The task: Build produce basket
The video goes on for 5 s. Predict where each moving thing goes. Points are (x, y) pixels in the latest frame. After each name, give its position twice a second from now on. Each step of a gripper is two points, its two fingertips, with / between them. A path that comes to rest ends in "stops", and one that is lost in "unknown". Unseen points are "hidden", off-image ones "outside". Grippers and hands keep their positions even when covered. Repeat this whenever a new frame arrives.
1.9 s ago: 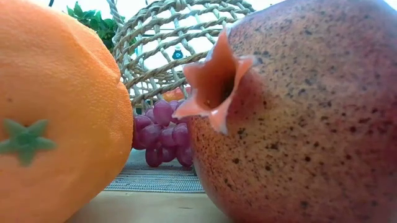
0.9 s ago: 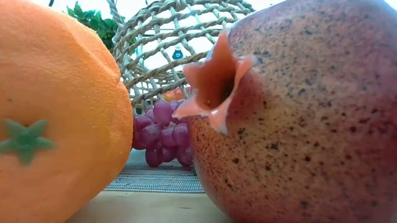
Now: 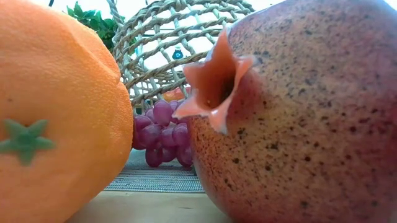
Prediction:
green pear: hidden hidden hidden hidden hidden (193, 26) (192, 46) (196, 52) (200, 57) hidden hidden
black gripper: outside outside outside outside outside (176, 14)/(212, 18) (169, 39)/(211, 38) (172, 49)/(215, 46) (179, 53)/(221, 50) (204, 34)/(234, 34) (239, 16)/(263, 20)

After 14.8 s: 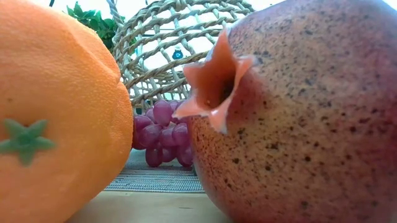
red apple: hidden hidden hidden (191, 16) (177, 45) (174, 77) (176, 89) (177, 93) stops
black gripper: outside outside outside (178, 9)/(209, 15) (165, 31)/(195, 36) (165, 63)/(192, 65) (163, 73)/(198, 72) (181, 15)/(206, 22) outside outside outside

